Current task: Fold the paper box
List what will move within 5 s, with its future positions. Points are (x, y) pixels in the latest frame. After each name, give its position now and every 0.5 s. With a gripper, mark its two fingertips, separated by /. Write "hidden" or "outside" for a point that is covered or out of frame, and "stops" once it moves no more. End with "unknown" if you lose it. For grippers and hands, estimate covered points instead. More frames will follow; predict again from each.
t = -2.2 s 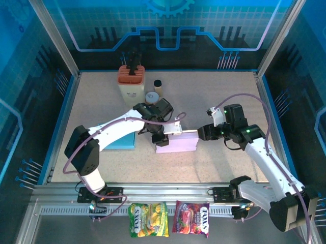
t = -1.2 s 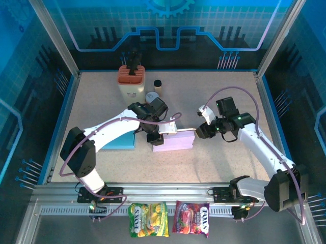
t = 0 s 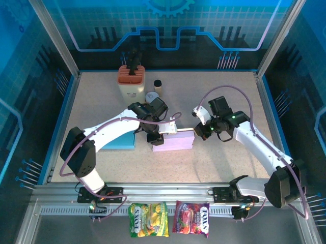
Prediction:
robot's left gripper: (160, 136)/(161, 142) (161, 136)/(163, 142) (162, 136)/(163, 142) (162, 136)/(163, 141) (162, 132)/(165, 139) (160, 126)/(165, 133) (144, 131)/(149, 134) (145, 137)/(150, 140) (147, 139)/(149, 140) stops

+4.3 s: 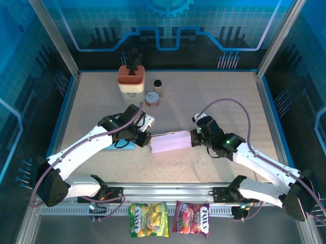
robot's left gripper: (148, 140)/(149, 140) (149, 139)/(149, 139) (149, 138)/(149, 138) (150, 138)/(150, 138) (150, 140)/(150, 140) (150, 139)/(150, 140) (150, 140)/(150, 140) (150, 140)/(151, 140) (151, 140)/(151, 140) (150, 140)/(157, 139) (148, 138)/(155, 133)
robot's right gripper: (193, 132)/(193, 132) (193, 131)/(193, 131) (193, 131)/(193, 131) (193, 131)/(193, 131) (193, 131)/(193, 131) (191, 136)/(201, 138) (193, 124)/(196, 137) (192, 130)/(194, 142) (192, 131)/(194, 138) stops

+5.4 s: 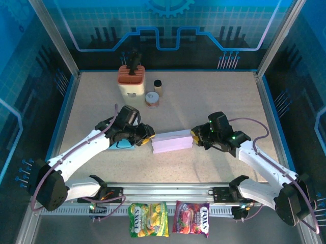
pink paper box: (172, 141) (173, 142) (174, 142) (175, 143) (176, 143) (178, 144) (179, 148) (179, 152) (173, 149) (164, 141) (161, 137)
robot's left gripper: (149, 139)/(154, 135) (151, 142)/(154, 139) (153, 142)/(156, 142) (155, 142)/(157, 142) (156, 142)/(158, 141) (156, 143)/(158, 143) (151, 162)/(153, 162) (152, 160)/(158, 159) (143, 146)/(149, 143) (133, 134)/(139, 131) (120, 124)/(135, 118)
robot's right gripper: (192, 133)/(194, 138) (192, 134)/(194, 140) (194, 135)/(197, 141) (188, 134)/(196, 142) (188, 139)/(197, 147) (195, 132)/(204, 141) (199, 141)/(207, 150) (198, 154)/(207, 162) (188, 153)/(194, 158) (178, 136)/(186, 143) (207, 114)/(225, 120)

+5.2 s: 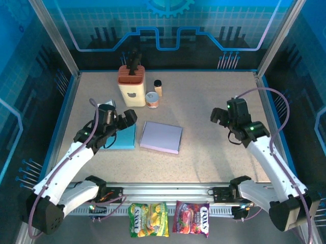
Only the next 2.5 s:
robot's left gripper: (116, 121)/(133, 115) (101, 118)/(120, 112) (98, 119)/(117, 114) (101, 122)/(119, 120) (105, 119)/(122, 118) (103, 112)/(120, 111)
robot's right gripper: (217, 114)/(236, 119) (211, 124)/(229, 122) (215, 118)/(233, 118) (215, 115)/(233, 115) stops

